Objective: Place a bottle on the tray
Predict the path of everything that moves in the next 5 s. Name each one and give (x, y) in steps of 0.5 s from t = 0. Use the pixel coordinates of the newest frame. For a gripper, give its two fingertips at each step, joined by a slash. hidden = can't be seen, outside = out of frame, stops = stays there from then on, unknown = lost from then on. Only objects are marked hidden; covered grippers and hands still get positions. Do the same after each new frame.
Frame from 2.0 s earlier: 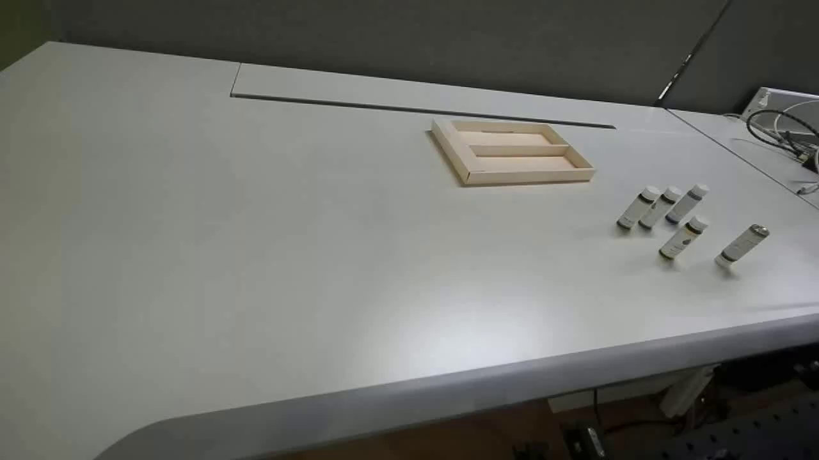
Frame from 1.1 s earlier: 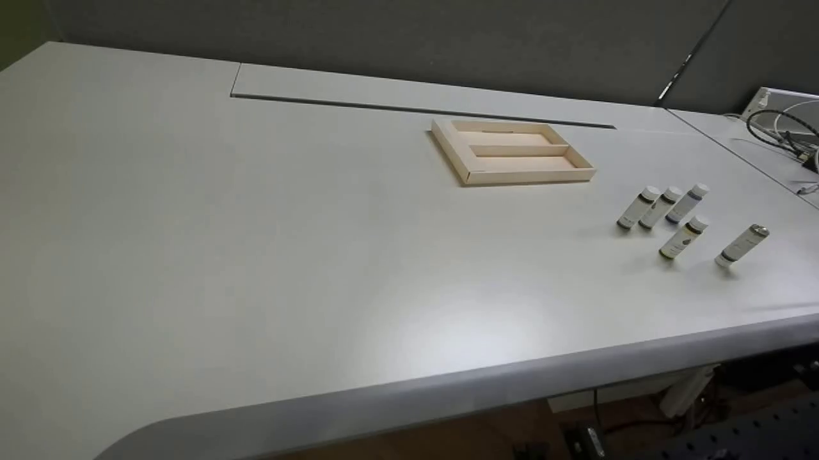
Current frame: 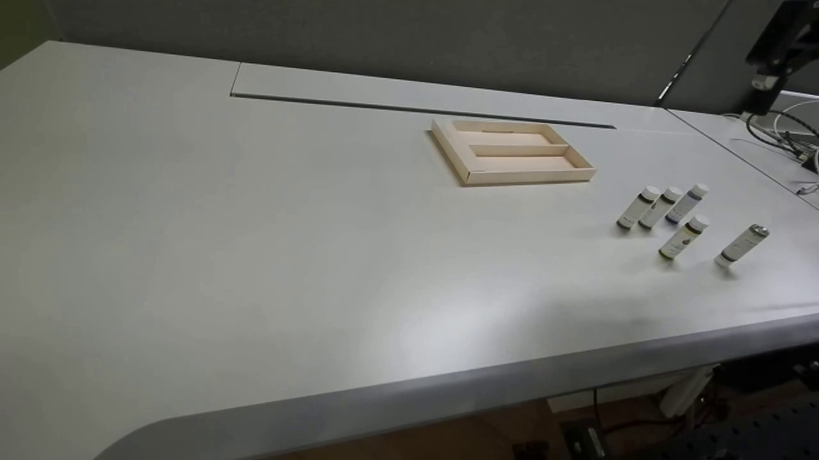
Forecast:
white bottle with yellow contents: (683, 238) (683, 238) (683, 238) (683, 238) (683, 238) (681, 235) (670, 220) (658, 172) (651, 115) (639, 116) (613, 107)
gripper: outside/(757, 112) (809, 114)/(740, 106) (728, 178)/(670, 168) (726, 218)/(670, 212) (728, 229)/(674, 225) (705, 235)/(673, 233) (689, 233)/(674, 231) (664, 174)/(650, 169) (657, 116)/(644, 109) (643, 119)/(630, 113) (637, 117)/(625, 111)

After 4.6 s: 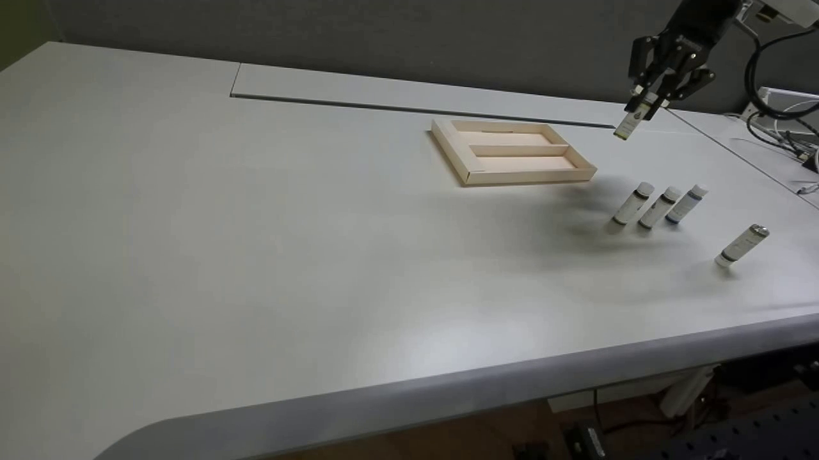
white bottle with yellow contents: (636, 116) (607, 105) (578, 94) (540, 103) (494, 124) (475, 129) (481, 127) (489, 131) (493, 142) (501, 152) (512, 160)
gripper: (643, 119)/(630, 112) (630, 112)/(618, 105) (591, 86)/(579, 80) (546, 106)/(534, 101) (496, 128)/(484, 124) (480, 131)/(468, 128) (487, 128)/(475, 124) (496, 131)/(485, 127) (499, 146)/(487, 143) (506, 152)/(484, 147) (507, 140)/(468, 131)

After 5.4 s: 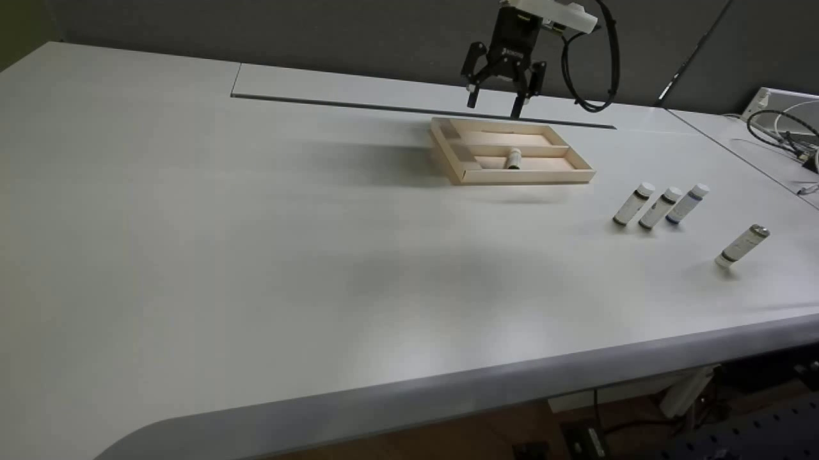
gripper: (512, 117)/(472, 108) (535, 116)/(495, 103) (527, 145)/(488, 128) (532, 154)/(491, 135) (540, 150)/(498, 130) (537, 149)/(496, 130) (534, 157)/(494, 139) (523, 163)/(491, 150) (509, 165)/(497, 161) (509, 164)/(498, 162) (502, 163)/(490, 162)

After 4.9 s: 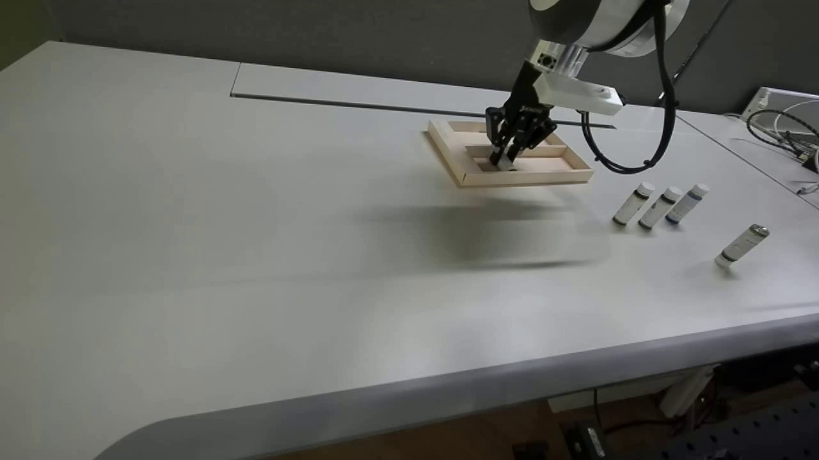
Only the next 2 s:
white bottle with yellow contents: (505, 162) (488, 163) (477, 162) (472, 162) (467, 161)
gripper: (506, 163)/(494, 162) (488, 163)/(477, 163) (478, 163)/(467, 163) (484, 159)/(458, 158) (490, 138)/(451, 131)

